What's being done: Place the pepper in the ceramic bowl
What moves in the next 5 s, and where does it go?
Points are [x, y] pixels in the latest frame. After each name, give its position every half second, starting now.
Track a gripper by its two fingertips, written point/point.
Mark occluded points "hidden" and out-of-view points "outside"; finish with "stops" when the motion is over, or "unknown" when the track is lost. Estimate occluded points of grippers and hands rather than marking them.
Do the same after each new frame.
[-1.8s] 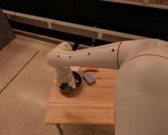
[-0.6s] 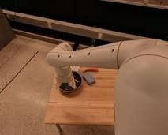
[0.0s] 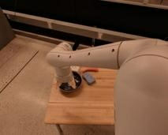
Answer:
robot's right gripper: [58, 89]/[75, 87] [61, 80]/[77, 78] [65, 72]/[80, 71] [65, 70]/[81, 70] [75, 64]/[89, 67] [74, 64]/[88, 67] [74, 64]/[88, 67] [76, 68]/[90, 65] [69, 75]/[82, 67] [66, 82]/[77, 70] [71, 83]/[81, 71]

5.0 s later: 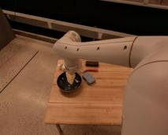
robot's right gripper: [71, 83]/[81, 71] [69, 83]/[79, 71] [67, 84]/[72, 71] [74, 87]/[71, 74] [79, 85]/[77, 73] [89, 76]/[85, 65] [91, 72]/[86, 61] [91, 72]/[87, 61] [93, 67]/[88, 56] [92, 65]/[87, 54] [95, 67]/[90, 57]

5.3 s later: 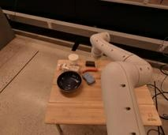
red chili pepper: [90, 70] [90, 70] [90, 70] [90, 70] [90, 70] [90, 70] [90, 71] [89, 70] [89, 64] [84, 59] [77, 62]
robot's right gripper: [95, 68]/[91, 58] [90, 71]/[87, 61] [90, 74]/[88, 64] [95, 73]/[93, 63] [94, 75]/[92, 66] [94, 76]/[92, 67] [93, 77]/[92, 70] [92, 71]/[92, 70] [92, 62]/[92, 61] [85, 56]/[85, 56] [78, 61]/[78, 61]

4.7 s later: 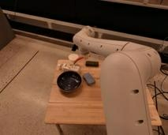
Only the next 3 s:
red chili pepper: [81, 59] [75, 65] [69, 69] [63, 74] [66, 76] [70, 77] [72, 78]
robot's right gripper: [82, 58]/[81, 57] [77, 64]/[76, 63] [70, 68]/[69, 68] [65, 72]/[65, 71] [69, 75]/[69, 74] [76, 76]/[75, 76] [72, 75]/[72, 74]

